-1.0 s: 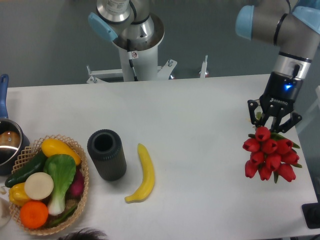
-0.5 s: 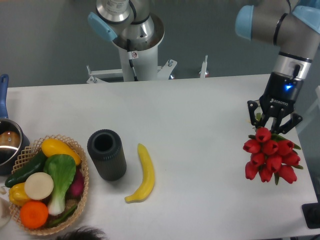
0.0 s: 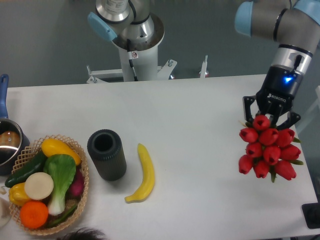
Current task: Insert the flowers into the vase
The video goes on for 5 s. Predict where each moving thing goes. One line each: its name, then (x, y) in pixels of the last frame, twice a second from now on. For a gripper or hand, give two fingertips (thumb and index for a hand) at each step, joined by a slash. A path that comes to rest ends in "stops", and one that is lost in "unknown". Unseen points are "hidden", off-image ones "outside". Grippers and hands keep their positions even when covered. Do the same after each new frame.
red tulip bouquet: (269, 146) (225, 134) (158, 111) (104, 86) (79, 82) (69, 84) (71, 91) (77, 100) (85, 110) (92, 118) (96, 126)
gripper: (260, 145)/(253, 142) (217, 146)/(210, 141) (150, 133)/(144, 127) (110, 113)/(104, 106) (83, 111)/(79, 105) (78, 114)/(74, 107) (78, 118)/(75, 111) (81, 123)/(78, 116) (88, 131)/(84, 124) (94, 135)/(90, 128) (99, 142)/(95, 135)

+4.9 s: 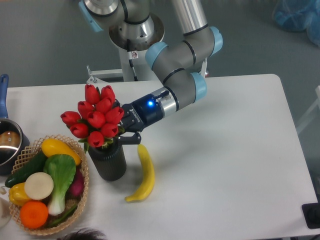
red tulip bouquet: (96, 125) (97, 128) (98, 130) (98, 132) (98, 134) (105, 134) (108, 134) (108, 134) (108, 134) (109, 134) (108, 131)
human hand: outside outside outside outside outside outside outside outside outside (98, 239)/(124, 223) (94, 203)/(125, 182)
gripper: (98, 141)/(94, 135) (99, 142)/(95, 136) (100, 144)/(96, 138) (103, 146)/(97, 138) (106, 148)/(97, 136) (109, 150)/(97, 132) (114, 152)/(98, 127) (119, 151)/(102, 127) (151, 137)/(130, 116) (231, 112)/(203, 101) (286, 78)/(255, 74)

